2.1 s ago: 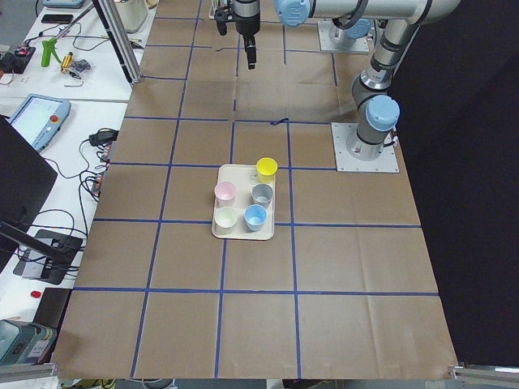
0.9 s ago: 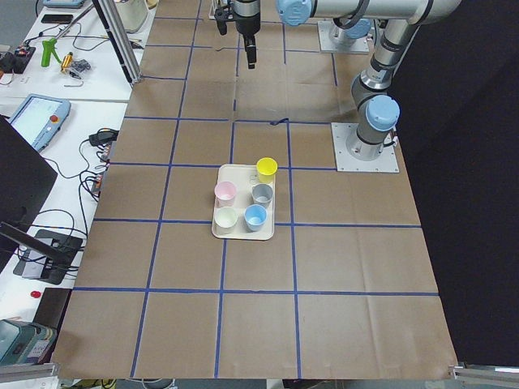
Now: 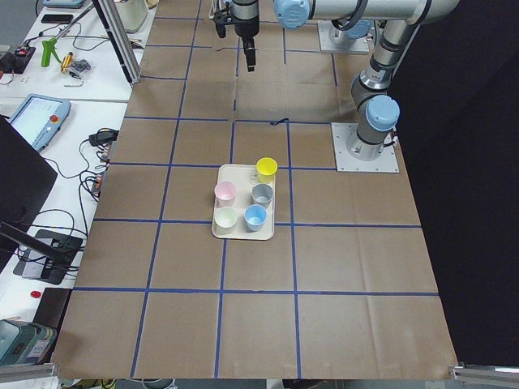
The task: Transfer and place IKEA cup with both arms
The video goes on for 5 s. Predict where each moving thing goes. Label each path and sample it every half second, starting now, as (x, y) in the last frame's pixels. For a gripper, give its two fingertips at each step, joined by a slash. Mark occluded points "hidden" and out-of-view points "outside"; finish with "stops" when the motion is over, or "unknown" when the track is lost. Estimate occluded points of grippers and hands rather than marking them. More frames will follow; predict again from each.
robot's left gripper: (251, 72)/(248, 54) (253, 68)/(250, 51) (259, 62)/(258, 45) (259, 59)/(260, 42) stops

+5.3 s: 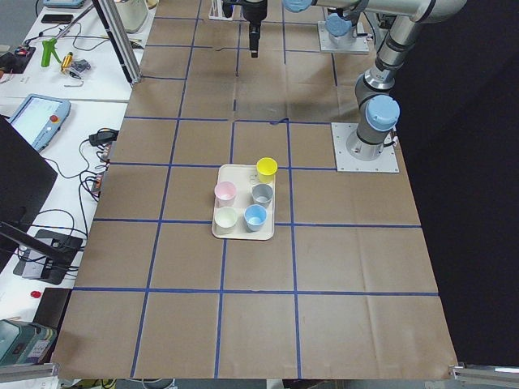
robot's left gripper: (255, 58)/(256, 42) (255, 61)/(256, 45) (255, 61)/(256, 45) (255, 62)/(257, 46) (256, 63)/(257, 47) (255, 63)/(257, 47) (255, 64)/(257, 48) (253, 65)/(258, 47) (262, 59)/(265, 35) (268, 45)/(270, 17) (258, 32)/(259, 3)
robot's right gripper: outside outside outside outside outside outside outside outside outside outside outside/(270, 14)

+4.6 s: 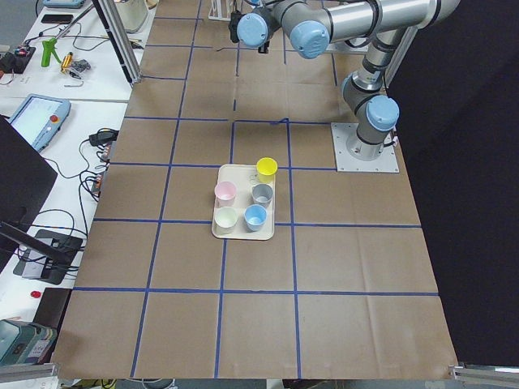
light blue cup: hidden hidden hidden hidden hidden hidden hidden hidden hidden (259, 51) (252, 83)
robot's left gripper: (267, 42)/(268, 14) (257, 30)/(258, 2) (260, 21)/outside (263, 18)/outside (268, 14)/outside (271, 12)/outside (271, 5)/(271, 4) (270, 4)/(270, 3) (267, 4)/(267, 3) (260, 33)/(259, 32) (251, 82)/(251, 81)
robot's right gripper: outside/(264, 1) outside/(271, 16) (269, 2)/(272, 18) (269, 2)/(272, 18) (269, 2)/(272, 18) (269, 2)/(272, 18) (269, 2)/(272, 18) outside/(271, 19) outside/(268, 17) outside/(264, 9) outside/(257, 0)

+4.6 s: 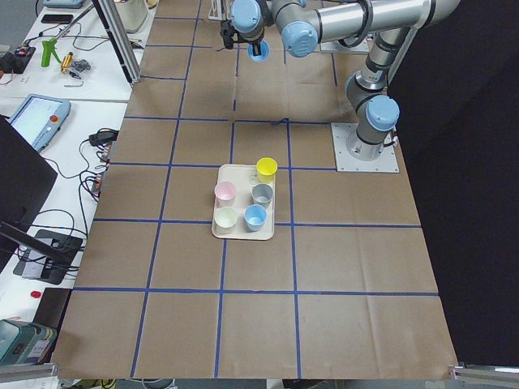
light blue cup: (259, 51) (251, 90) (243, 128) (236, 160) (236, 165) (236, 169) stops
robot's left gripper: (258, 42)/(258, 41) (250, 90)/(250, 89) (242, 128)/(242, 127) (238, 154)/(238, 153) (238, 159)/(238, 159) (238, 162)/(238, 161) (239, 163)/(239, 161) (236, 163)/(237, 150) (234, 130)/(236, 113) (235, 80)/(239, 65) (239, 68)/(243, 53)
robot's right gripper: outside/(263, 7) outside outside outside stops

